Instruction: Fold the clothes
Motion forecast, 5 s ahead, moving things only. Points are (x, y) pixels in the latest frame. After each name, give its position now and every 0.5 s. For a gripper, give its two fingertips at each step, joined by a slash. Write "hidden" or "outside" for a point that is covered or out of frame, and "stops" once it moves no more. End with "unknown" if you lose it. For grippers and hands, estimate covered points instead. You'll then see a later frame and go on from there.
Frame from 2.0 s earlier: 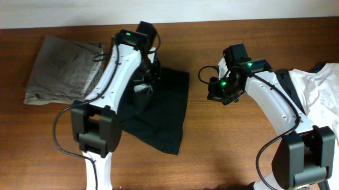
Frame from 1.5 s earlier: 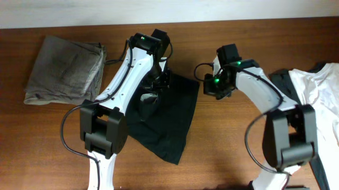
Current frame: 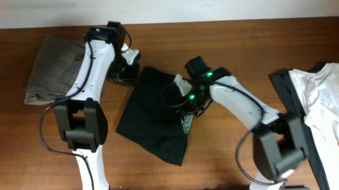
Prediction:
black shorts: (158, 114) (158, 114) (158, 114) (158, 114) (158, 114) (159, 112) (160, 108) (146, 95) (116, 70) (87, 44) (69, 37)
robot's left gripper: (131, 85)/(138, 85) (138, 121)/(141, 121) (135, 121)/(142, 121) (129, 97)/(138, 97) (128, 144)/(149, 133) (138, 149)/(148, 128) (133, 117)/(136, 113) (134, 127)/(145, 112) (150, 112)/(150, 111) (96, 25)/(97, 24) (66, 26)/(66, 25)
robot's right gripper: (172, 115)/(177, 115) (187, 111)/(189, 111) (196, 94)/(196, 94) (206, 82)/(207, 82) (187, 89)/(199, 87) (183, 94)/(194, 92) (184, 92)/(195, 90) (187, 106)/(187, 106) (188, 109)/(188, 109) (201, 77)/(203, 77) (202, 80)/(204, 80)

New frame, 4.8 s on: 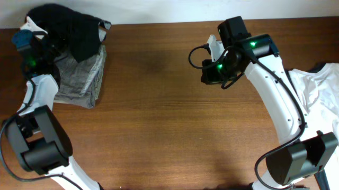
black shorts: (69, 29) (69, 50) (65, 73) (64, 76) stops
robot's left gripper: (70, 19)/(70, 18) (65, 46)/(65, 45) (52, 85)/(56, 77) (27, 83)/(42, 69) (78, 93)/(78, 93) (28, 86)/(57, 78) (31, 120)/(73, 114) (38, 131)/(78, 124) stops
robot's right gripper: (202, 80)/(204, 80) (202, 80)/(204, 80) (203, 80)/(206, 80) (202, 79)/(205, 78) (202, 79)/(205, 78) (215, 68)/(220, 67) (233, 79)/(267, 70) (237, 83)/(272, 76) (248, 108)/(280, 105) (234, 118)/(262, 113) (233, 117)/(261, 112)

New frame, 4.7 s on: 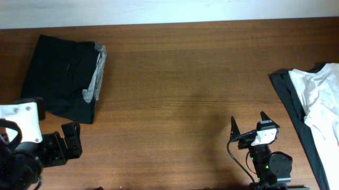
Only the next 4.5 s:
robot's left gripper: (38, 131)/(79, 125) (38, 131)/(79, 125) (29, 115)/(71, 110) (75, 97)/(108, 103) (90, 116)/(121, 123) (95, 118)/(124, 124) stops

